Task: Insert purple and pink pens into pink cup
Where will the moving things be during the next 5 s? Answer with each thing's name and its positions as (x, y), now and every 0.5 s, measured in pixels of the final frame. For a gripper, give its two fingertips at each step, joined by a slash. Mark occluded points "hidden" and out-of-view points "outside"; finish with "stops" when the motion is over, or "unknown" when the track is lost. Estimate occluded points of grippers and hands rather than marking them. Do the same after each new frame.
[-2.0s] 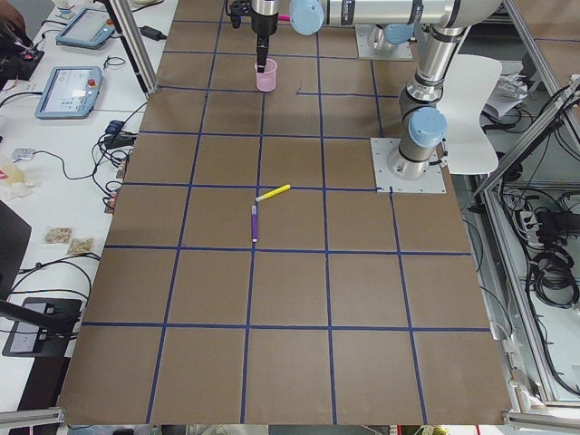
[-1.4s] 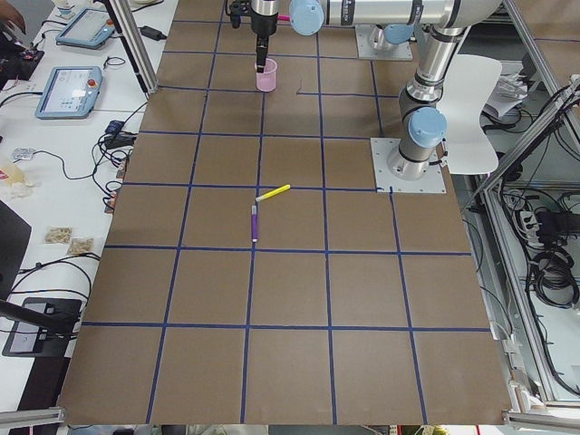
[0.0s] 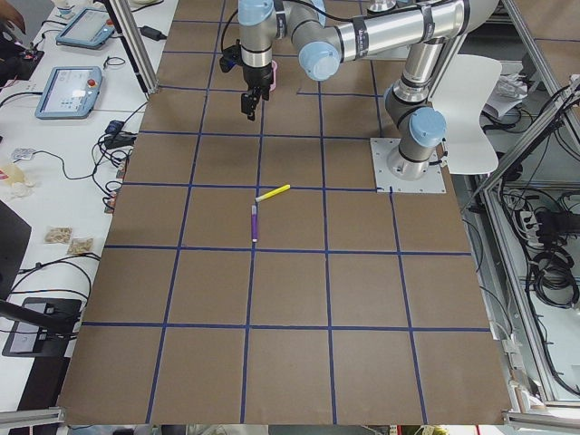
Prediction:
pink pen: hidden hidden (289, 18) (288, 16) (287, 14) (279, 25) (271, 35) (263, 45) (256, 52) (256, 56) (256, 58)
robot's left gripper: (252, 120)/(266, 102) (243, 161)/(267, 147) (237, 198)/(263, 189) (241, 220)/(266, 213) (245, 225)/(269, 220) (246, 228)/(265, 225) (249, 228)/(259, 227) (251, 227)/(256, 226) (248, 216)/(252, 215) (244, 178)/(249, 177) (245, 133)/(249, 130)
robot's right gripper: (284, 16)/(284, 6) (285, 19)/(284, 9) (284, 22)/(284, 13) (284, 22)/(284, 17) (282, 16)/(282, 14) (267, 12)/(266, 10) (256, 26)/(255, 24) (259, 47)/(258, 45) (254, 53)/(253, 50) (256, 57)/(255, 54) (252, 61)/(251, 58)

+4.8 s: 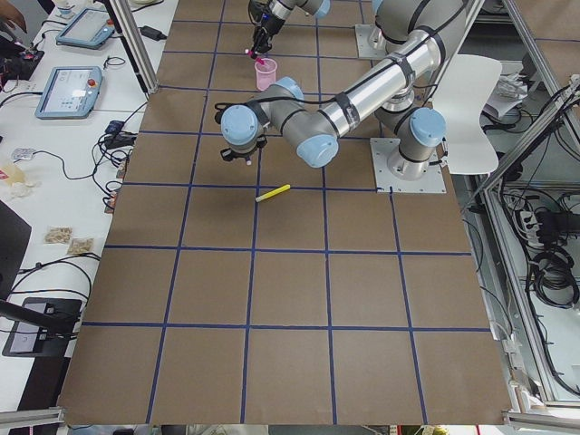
purple pen: hidden hidden (256, 88) (258, 78) (262, 66) (269, 59) (270, 59) (270, 61) (269, 65) (269, 69) (268, 74)
pink pen: (256, 58) hidden hidden hidden (264, 72) stops
robot's left gripper: (244, 156)/(249, 154) (247, 114)/(251, 112) (252, 96)/(256, 93) (257, 82)/(261, 79) (262, 69)/(266, 67) (270, 64)/(274, 63) (271, 64)/(275, 63) (273, 65)/(277, 64) (273, 69)/(277, 68) (272, 70)/(277, 69) (261, 59)/(280, 56)
robot's right gripper: (254, 59)/(253, 56) (253, 62)/(251, 59) (253, 60)/(250, 50) (257, 33)/(256, 21) (267, 16)/(267, 3) (274, 6)/outside (275, 1)/outside stops

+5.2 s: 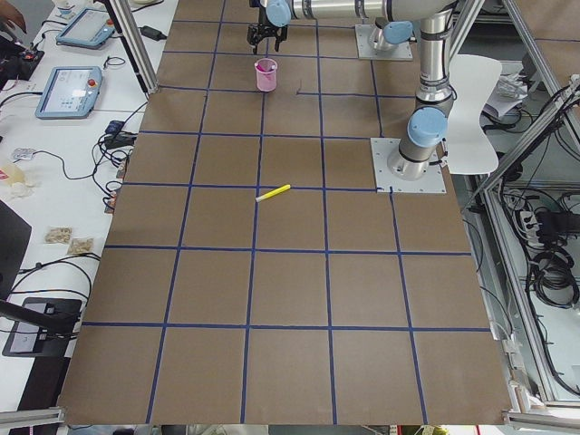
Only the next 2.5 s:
robot's left gripper: (256, 54)/(276, 52) (248, 51)/(267, 46) (255, 68)/(267, 57) (266, 75)/(273, 60) (270, 77)/(275, 60) (271, 81)/(273, 63)

